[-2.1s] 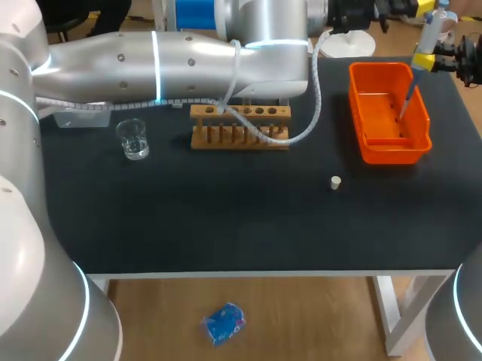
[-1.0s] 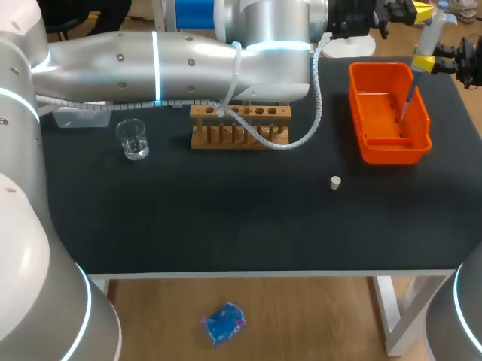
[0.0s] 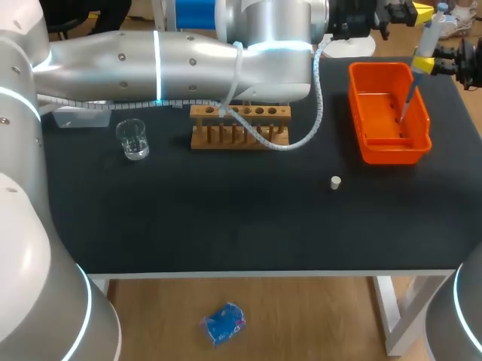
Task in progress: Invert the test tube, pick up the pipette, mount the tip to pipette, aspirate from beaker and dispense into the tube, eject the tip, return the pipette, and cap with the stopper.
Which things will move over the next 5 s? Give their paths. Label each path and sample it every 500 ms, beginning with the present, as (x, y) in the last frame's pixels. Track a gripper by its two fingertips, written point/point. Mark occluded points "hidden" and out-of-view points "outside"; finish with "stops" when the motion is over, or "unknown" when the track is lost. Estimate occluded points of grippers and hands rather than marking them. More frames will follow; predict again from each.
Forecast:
grey and blue pipette: (427, 49) (427, 51) (426, 52) (426, 52) (428, 47) (426, 42) (423, 37) (420, 32) (419, 33) (400, 46) (359, 66)
clear plastic pipette tip: (404, 114) (403, 114) (403, 115) (396, 138) (394, 145) (392, 146) stops
robot's left gripper: (434, 11)/(434, 11) (434, 13)/(434, 13) (433, 15)/(433, 15) (433, 18)/(433, 18) (435, 10)/(435, 10) outside outside outside/(381, 7) outside/(380, 8) outside/(356, 18) (297, 20)/(314, 46)
robot's right gripper: (411, 58)/(411, 51) (411, 59)/(411, 52) (411, 60)/(411, 53) (411, 60)/(411, 53) (411, 57)/(411, 50) (412, 56)/(412, 49) (412, 52)/(411, 45) (406, 44)/(404, 35) (406, 42)/(405, 34) (384, 57)/(381, 49) (342, 80)/(339, 72)

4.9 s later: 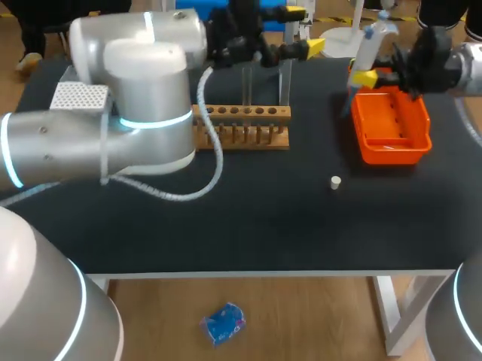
grey and blue pipette: (366, 61) (332, 84) (313, 91) (299, 93) (285, 96) (271, 90) (261, 87) (260, 88) (258, 88) (256, 88) (253, 87)
robot's left gripper: (306, 15)/(323, 41) (270, 33)/(287, 59) (252, 45)/(270, 72) (256, 48)/(272, 76) (252, 56)/(265, 85) (253, 62)/(266, 89) (256, 65)/(269, 92) (259, 68)/(269, 91) (262, 74)/(267, 87) (263, 75)/(266, 83) (265, 77)/(268, 85)
robot's right gripper: (349, 76)/(346, 67) (318, 100)/(314, 92) (301, 106)/(297, 98) (298, 109)/(294, 101) (275, 111)/(271, 102) (257, 106)/(253, 98) (248, 103)/(244, 95) (246, 102)/(241, 94) (245, 103)/(241, 95) (246, 104)/(242, 96) (249, 107)/(239, 89)

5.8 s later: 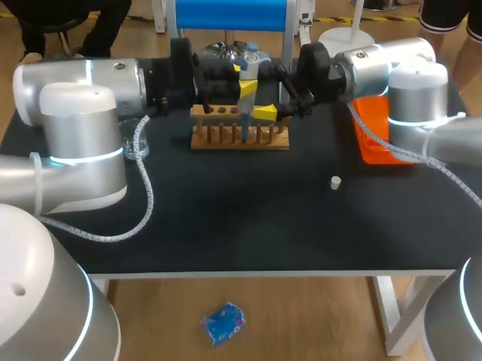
grey and blue pipette: (249, 86) (220, 84) (207, 66) (205, 48) (204, 40) (200, 35) (197, 29) (196, 24) (196, 18) hidden hidden
robot's left gripper: (254, 73)/(257, 82) (224, 72)/(229, 79) (205, 55)/(212, 62) (202, 28)/(211, 32) (203, 28)/(213, 31) (198, 25)/(208, 27) (191, 18)/(201, 19) (185, 10)/(195, 11) stops
robot's right gripper: (251, 112)/(236, 84) (252, 112)/(238, 84) (270, 98)/(263, 72) (283, 80)/(285, 56) (284, 80)/(291, 56) (271, 67)/(286, 48) (258, 56)/(272, 39) (248, 49)/(261, 32) (242, 44)/(255, 27) stops

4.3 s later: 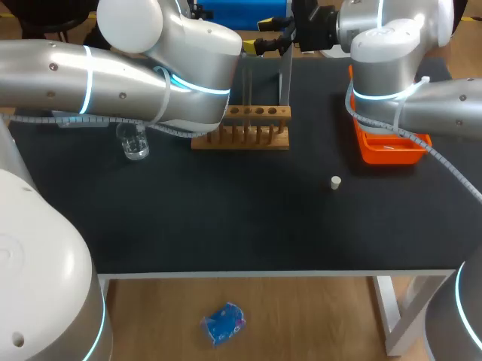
robot's left gripper: (186, 9)/(196, 10) (184, 7)/(194, 7) (185, 7)/(195, 8) (186, 10)/(196, 10) (186, 13)/(196, 14) (187, 17)/(197, 17) (188, 18)/(197, 18) (189, 20)/(199, 20) (186, 22)/(205, 22) (180, 21)/(214, 21) (179, 23)/(214, 26)

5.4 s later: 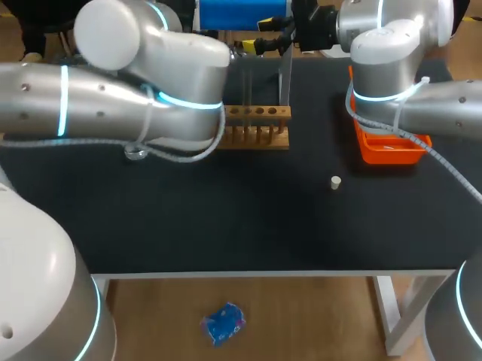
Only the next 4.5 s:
robot's left gripper: (178, 25)/(212, 33) (191, 32)/(219, 50) (203, 44)/(221, 69) (208, 46)/(220, 69) (218, 49)/(225, 71) (222, 53)/(230, 76) (227, 55)/(235, 77) stops
robot's right gripper: (241, 44)/(255, 27) (256, 51)/(267, 32) (275, 66)/(284, 44) (280, 72)/(289, 51) (307, 98)/(317, 77) (320, 115)/(330, 93) (326, 134)/(336, 111) (327, 135)/(338, 111) (338, 159)/(355, 134) (340, 179)/(357, 156)

